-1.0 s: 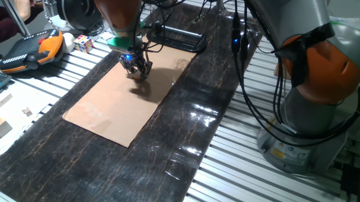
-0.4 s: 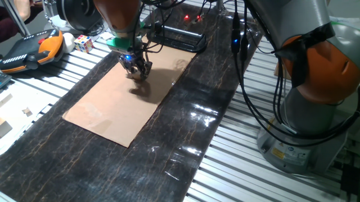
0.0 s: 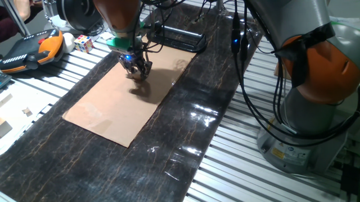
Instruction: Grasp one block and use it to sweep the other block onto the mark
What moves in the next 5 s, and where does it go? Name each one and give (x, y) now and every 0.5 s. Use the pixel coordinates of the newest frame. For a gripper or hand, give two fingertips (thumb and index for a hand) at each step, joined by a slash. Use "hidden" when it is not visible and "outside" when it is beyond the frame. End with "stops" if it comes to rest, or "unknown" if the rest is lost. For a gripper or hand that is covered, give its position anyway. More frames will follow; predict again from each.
human hand: (28, 13)/(24, 20) (28, 13)/(24, 20) (28, 13)/(24, 20) (29, 13)/(25, 20) (29, 13)/(25, 20) (29, 13)/(25, 20) (29, 13)/(25, 20) (28, 13)/(24, 20) (27, 13)/(23, 19) (26, 12)/(22, 18) (21, 13)/(17, 19)
gripper: (136, 75)/(142, 77) (135, 75)/(142, 77) (136, 75)/(142, 77) (137, 74)/(144, 76) (138, 74)/(145, 76) (138, 74)/(145, 76) (138, 74)/(144, 76) (137, 74)/(144, 76) (133, 75)/(140, 77) (131, 76)/(139, 79) (124, 71)/(142, 76)

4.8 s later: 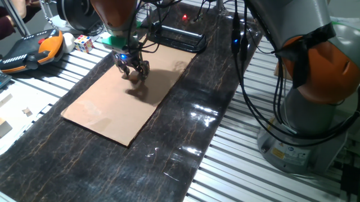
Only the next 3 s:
human hand: (25, 12)/(21, 18) (15, 14)/(11, 21) (8, 21)/(8, 22) outside outside (19, 41)/(25, 35) outside
gripper: (127, 73)/(141, 78) (123, 67)/(141, 73) (124, 64)/(135, 67) (126, 65)/(129, 66) (127, 65)/(127, 65) stops

